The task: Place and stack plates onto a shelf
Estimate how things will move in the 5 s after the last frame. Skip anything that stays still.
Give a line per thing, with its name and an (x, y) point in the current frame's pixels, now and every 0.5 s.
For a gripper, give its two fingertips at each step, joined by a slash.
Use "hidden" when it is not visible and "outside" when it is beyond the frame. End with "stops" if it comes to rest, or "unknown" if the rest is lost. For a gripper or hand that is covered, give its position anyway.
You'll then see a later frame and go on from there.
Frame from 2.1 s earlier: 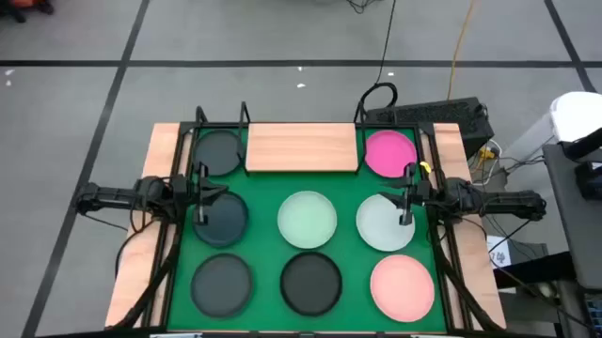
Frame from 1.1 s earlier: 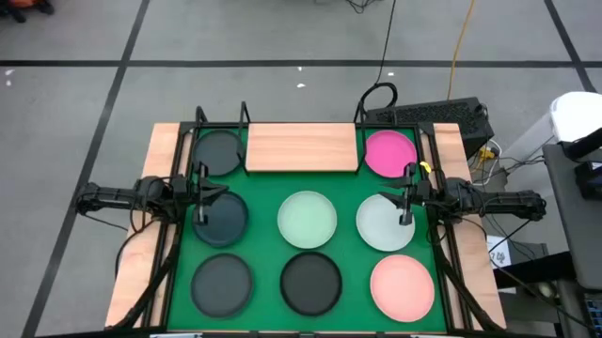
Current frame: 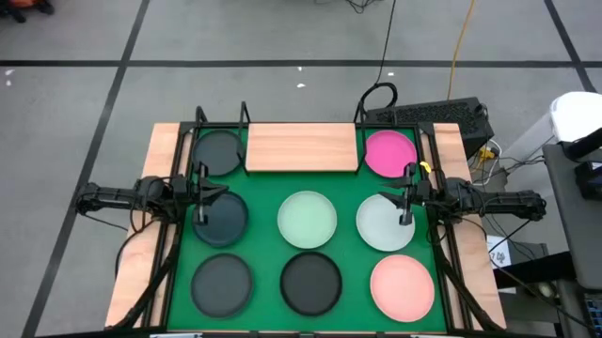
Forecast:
robot's right gripper: (379, 194)/(379, 188) (379, 194)/(379, 188) (379, 194)/(379, 188) (379, 194)/(379, 188) (379, 194)/(379, 188) (379, 194)/(379, 188) (379, 194)/(379, 188) (380, 192)/(381, 186) (385, 183)/(385, 177) (363, 179)/(365, 173) (374, 173)/(376, 168)

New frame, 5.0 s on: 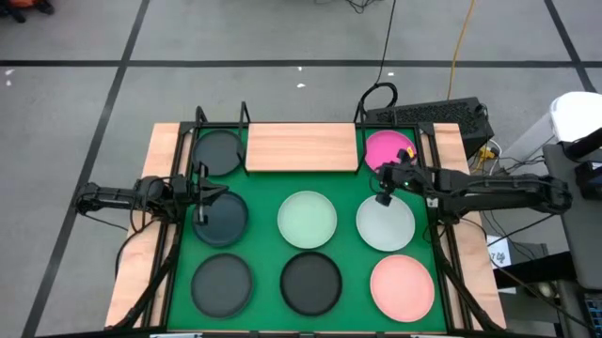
magenta plate: (390, 154) (390, 154) (391, 152) (378, 128) (364, 104) (337, 99) (290, 120) (277, 135) (278, 141) (285, 144) (286, 143)
robot's right gripper: (374, 173)/(376, 168) (379, 175)/(383, 168) (380, 172)/(383, 167) (380, 161)/(380, 161) (375, 117)/(375, 117) (319, 123)/(319, 123) (285, 145)/(285, 145) (280, 158)/(280, 158) (280, 163)/(280, 163) stops

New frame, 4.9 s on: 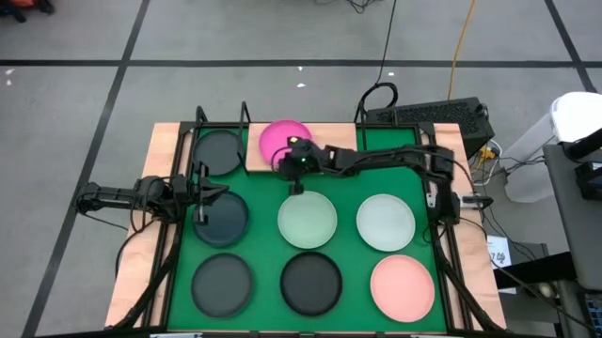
dark blue plate: (220, 219) (220, 219) (220, 219) (220, 219) (220, 219) (220, 219) (220, 219) (220, 219) (220, 219) (231, 208) (256, 184)
robot's left gripper: (226, 189)/(226, 190) (226, 189)/(226, 190) (226, 189)/(226, 190) (220, 185)/(220, 186) (229, 173)/(230, 174) (251, 207)/(251, 208) (240, 236)/(241, 239) (240, 235)/(243, 242) (239, 235)/(242, 242) (237, 235)/(238, 235) (262, 208)/(262, 209)
robot's right gripper: (276, 168)/(276, 164) (319, 178)/(320, 173) (351, 182)/(352, 177) stops

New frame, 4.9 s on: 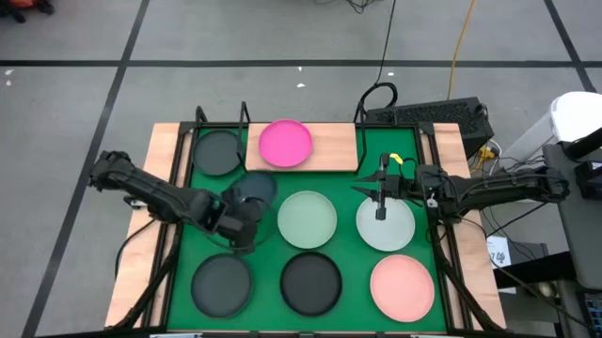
dark blue plate: (250, 196) (278, 136) (282, 138) stops
white plate: (385, 223) (385, 223) (385, 223) (385, 223) (385, 223) (385, 223) (385, 223) (385, 223) (385, 223) (382, 221) (374, 216)
robot's left gripper: (256, 222)/(256, 222) (280, 164)/(280, 165) (288, 153)/(288, 153) (286, 161)/(285, 163) (282, 159)/(281, 165) (280, 149)/(282, 156) (279, 165)/(281, 173) (276, 177)/(278, 185) (273, 181)/(275, 189) (265, 178)/(267, 186) (265, 178)/(267, 186)
robot's right gripper: (351, 185)/(352, 180) (351, 185)/(352, 180) (352, 185)/(352, 180) (352, 185)/(352, 180) (352, 185)/(352, 180) (352, 186)/(352, 181) (352, 187)/(352, 182) (355, 191)/(356, 186) (362, 223)/(361, 216) (365, 245)/(365, 237) (366, 245)/(366, 238)

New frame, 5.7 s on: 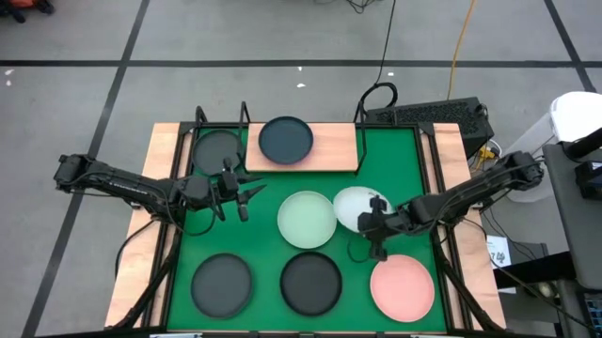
white plate: (363, 210) (325, 166) (293, 131) (288, 131) (285, 137) (286, 138) (286, 138) (284, 138) (280, 137) stops
robot's right gripper: (360, 234)/(360, 234) (327, 195)/(327, 195) (294, 159)/(294, 159) (288, 156)/(288, 156) (288, 158)/(288, 154) (302, 140)/(303, 136) (317, 143)/(318, 140) (311, 141)/(312, 137) (309, 143)/(310, 140) (306, 145)/(307, 141) (315, 150)/(315, 146)

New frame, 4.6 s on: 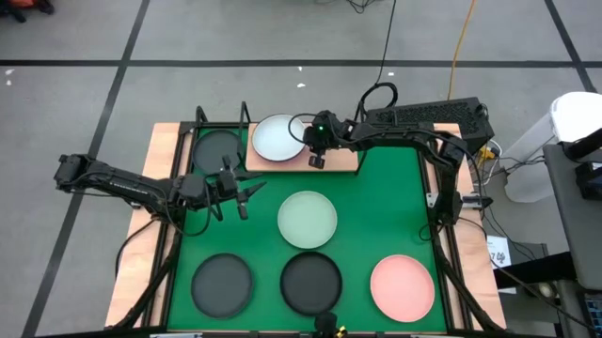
black plate: (310, 284) (310, 284) (310, 284) (310, 284) (310, 284) (310, 284) (308, 282) (305, 280) (298, 236) (283, 131) (280, 129)
robot's left gripper: (264, 175)/(267, 183) (266, 186)/(268, 194) (278, 221)/(278, 229) (288, 249)/(288, 256) (286, 261)/(288, 266) (287, 263)/(290, 268) (289, 264)/(292, 269) (289, 272)/(289, 273) (282, 203)/(282, 203) (262, 112)/(262, 112) (263, 115)/(263, 116)
robot's right gripper: (305, 144)/(306, 141) (317, 151)/(318, 147) (334, 169)/(335, 164) (339, 179)/(339, 175) (341, 189)/(341, 185) stops

